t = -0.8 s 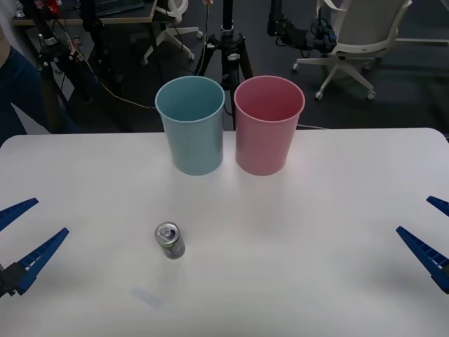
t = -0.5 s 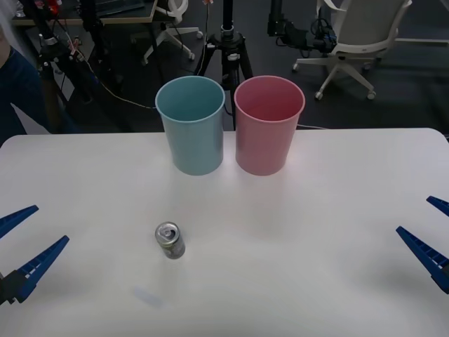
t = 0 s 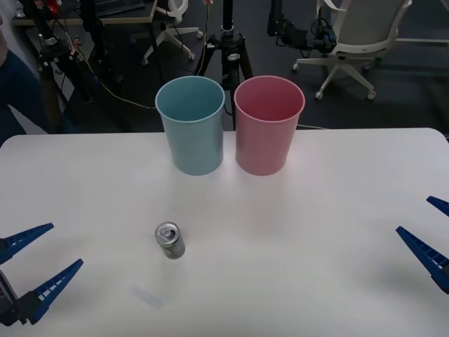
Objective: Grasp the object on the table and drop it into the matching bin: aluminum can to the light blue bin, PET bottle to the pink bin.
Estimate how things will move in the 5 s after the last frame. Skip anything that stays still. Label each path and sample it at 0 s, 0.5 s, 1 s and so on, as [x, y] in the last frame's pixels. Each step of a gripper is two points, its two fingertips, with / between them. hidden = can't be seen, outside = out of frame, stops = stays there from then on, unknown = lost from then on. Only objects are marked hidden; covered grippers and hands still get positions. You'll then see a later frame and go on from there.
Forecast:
silver aluminum can: [170, 240] [170, 240] [170, 240] [170, 240] [170, 240] [170, 240] [169, 239] [158, 234] [135, 223] [105, 207] [93, 168]
robot's left gripper: [78, 260]/[51, 227] [99, 271]/[77, 232] [133, 273]/[114, 236] [161, 256]/[138, 223] [182, 250]/[159, 219] [193, 247]/[169, 216] [184, 234]/[176, 224] [177, 227]/[176, 225] [148, 214]/[146, 212] [119, 196]/[117, 195] [108, 158]/[106, 156]

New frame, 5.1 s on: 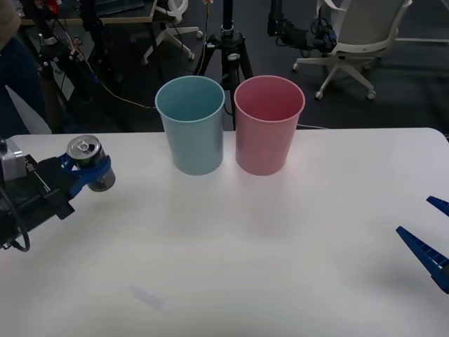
silver aluminum can: [91, 163] [103, 108] [141, 82] [178, 58] [192, 62] hidden hidden hidden hidden hidden hidden
robot's left gripper: [106, 152]/[104, 150] [118, 96]/[116, 94] [156, 55]/[154, 53] [192, 48]/[190, 46] [205, 53]/[203, 52] [218, 61]/[191, 44] [219, 62]/[188, 42] [202, 65]/[173, 44] [169, 86]/[143, 62] [139, 128]/[113, 102] [122, 166]/[91, 140]

